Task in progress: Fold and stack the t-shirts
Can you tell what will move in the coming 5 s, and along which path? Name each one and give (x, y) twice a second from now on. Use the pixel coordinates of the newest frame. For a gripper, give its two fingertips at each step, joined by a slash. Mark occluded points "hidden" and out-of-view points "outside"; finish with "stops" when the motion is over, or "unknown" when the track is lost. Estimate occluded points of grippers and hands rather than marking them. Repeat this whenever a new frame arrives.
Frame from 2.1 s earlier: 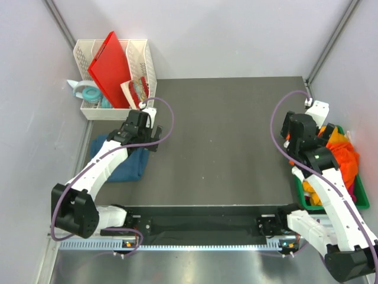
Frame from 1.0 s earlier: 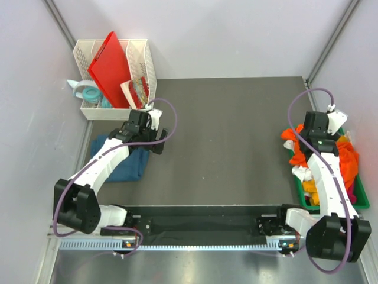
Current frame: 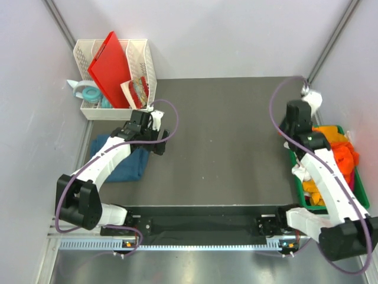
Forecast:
orange t-shirt: (324, 153) (232, 134) (214, 147) (213, 147) (213, 147) (213, 147) (213, 146) (213, 145) (215, 144) (216, 143) (202, 93)
robot's left gripper: (147, 144)/(164, 150) (146, 142)/(164, 148) (138, 136)/(157, 142) (144, 132)/(163, 138) (162, 123)/(180, 129) (171, 118)/(188, 122) (177, 141)/(177, 141) (170, 126)/(170, 126) (169, 131)/(169, 131) (167, 130)/(167, 130) (131, 81)/(131, 81)
robot's right gripper: (289, 122)/(289, 122) (201, 100)/(201, 100) (179, 134)/(180, 133) (200, 113)/(223, 113) (222, 128)/(244, 130) (225, 132)/(247, 134) (227, 134)/(250, 136) (270, 134)/(288, 145) (257, 135)/(271, 141) (262, 142)/(262, 142) (291, 61)/(291, 61)

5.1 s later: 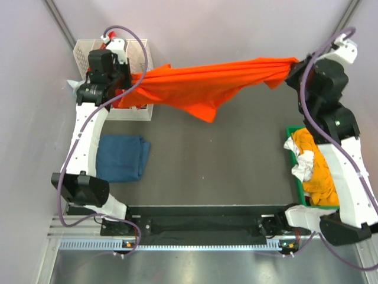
orange t-shirt: (200, 85) (207, 108) (211, 125) (211, 128) (209, 116) (219, 117) (219, 117) (219, 117) (219, 117) (214, 116) (209, 115)
robot's left gripper: (130, 77)/(130, 77) (142, 95)/(142, 95) (149, 55)/(149, 55) (150, 81)/(150, 81) (166, 82)/(166, 82) (152, 85)/(170, 90) (183, 115)/(201, 123) (190, 133)/(206, 141) (199, 137)/(213, 144) (205, 139)/(205, 139) (170, 100)/(170, 100)
robot's right gripper: (295, 64)/(295, 64) (284, 120)/(284, 120) (301, 112)/(301, 113) (298, 125)/(298, 125) (280, 118)/(281, 118) (265, 100)/(288, 107) (262, 113)/(285, 120) (259, 120)/(281, 126) (259, 122)/(281, 128) (259, 124)/(280, 130) (256, 130)/(277, 135)

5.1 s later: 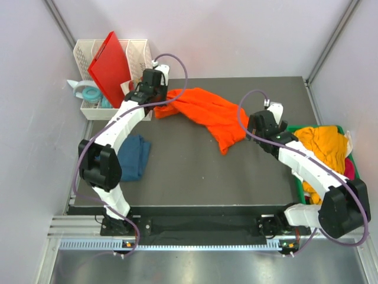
orange t-shirt: (207, 114) (208, 115) (208, 115) (208, 115) (206, 114) (202, 112) (200, 111) (205, 124) (208, 130) (206, 131) (205, 132)
robot's left gripper: (163, 100)/(163, 100) (168, 109)/(168, 109) (167, 113)/(167, 113) (167, 116)/(167, 116) (164, 117)/(164, 117) (130, 72)/(130, 72) (134, 85)/(134, 85) (154, 104)/(154, 104) (152, 98)/(168, 99) (156, 112)/(172, 113) (178, 104)/(193, 106)
robot's right gripper: (252, 134)/(272, 138) (222, 141)/(238, 138) (218, 147)/(228, 145) (214, 156)/(224, 153) (229, 140)/(229, 140) (288, 63)/(288, 63) (299, 78)/(299, 78) (281, 89)/(281, 89) (267, 93)/(267, 93) (262, 95)/(262, 95) (260, 99)/(260, 99)

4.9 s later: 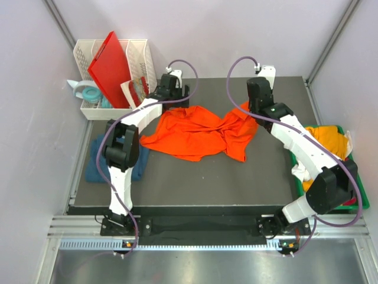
orange t-shirt: (205, 132) (205, 132) (205, 132) (208, 131) (212, 131) (214, 129) (215, 113) (217, 97) (209, 112) (208, 125) (209, 131)
robot's left gripper: (173, 102)/(188, 103) (184, 111)/(194, 113) (184, 110)/(184, 110) (135, 64)/(135, 64) (99, 75)/(99, 75) (125, 77)/(125, 77) (149, 46)/(149, 46) (140, 55)/(140, 55) (146, 124)/(146, 124) (146, 151)/(146, 151) (145, 153)/(145, 153)
robot's right gripper: (260, 99)/(260, 99) (260, 99)/(260, 99) (259, 100)/(259, 100) (302, 72)/(302, 72) (356, 65)/(356, 65) (315, 61)/(315, 61) (302, 41)/(302, 41) (307, 55)/(307, 55) (275, 118)/(275, 118) (263, 155)/(263, 155) (262, 174)/(262, 174)

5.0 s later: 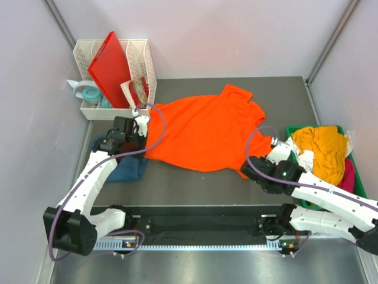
orange t-shirt: (209, 131) (209, 133) (215, 133) (223, 121) (229, 107) (220, 121) (219, 76) (218, 91) (209, 124) (219, 126) (227, 109)
robot's left gripper: (145, 153)/(145, 153) (145, 154)/(145, 154) (141, 129)/(141, 129) (122, 77)/(122, 77) (119, 49)/(119, 49) (151, 70)/(151, 70) (144, 30)/(144, 30) (150, 79)/(150, 79) (116, 65)/(116, 65) (142, 70)/(142, 70) (160, 46)/(160, 46)
robot's right gripper: (262, 173)/(262, 173) (264, 172)/(264, 172) (292, 122)/(292, 122) (324, 88)/(324, 88) (356, 44)/(356, 44) (293, 59)/(293, 59) (292, 18)/(292, 18) (273, 75)/(273, 75) (311, 71)/(311, 71) (307, 42)/(307, 42) (280, 37)/(280, 37)

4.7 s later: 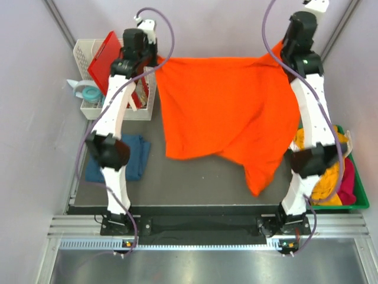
orange t-shirt: (230, 111) (225, 108) (220, 105) (213, 122) (210, 138) (214, 136) (219, 115) (224, 90) (226, 91) (225, 100) (223, 99)
robot's left gripper: (156, 57)/(156, 57) (157, 27)/(157, 27) (152, 53)/(152, 53) (155, 129)/(155, 129) (153, 134)/(153, 134) (157, 123)/(157, 123) (149, 70)/(149, 70) (128, 46)/(128, 46) (100, 34)/(100, 34) (93, 51)/(93, 51) (138, 45)/(138, 45)
robot's right gripper: (297, 32)/(297, 32) (282, 16)/(282, 16) (287, 57)/(287, 57) (259, 125)/(259, 125) (251, 142)/(251, 142) (270, 112)/(270, 112) (280, 55)/(280, 55) (327, 35)/(327, 35) outside outside (315, 18)/(315, 18)

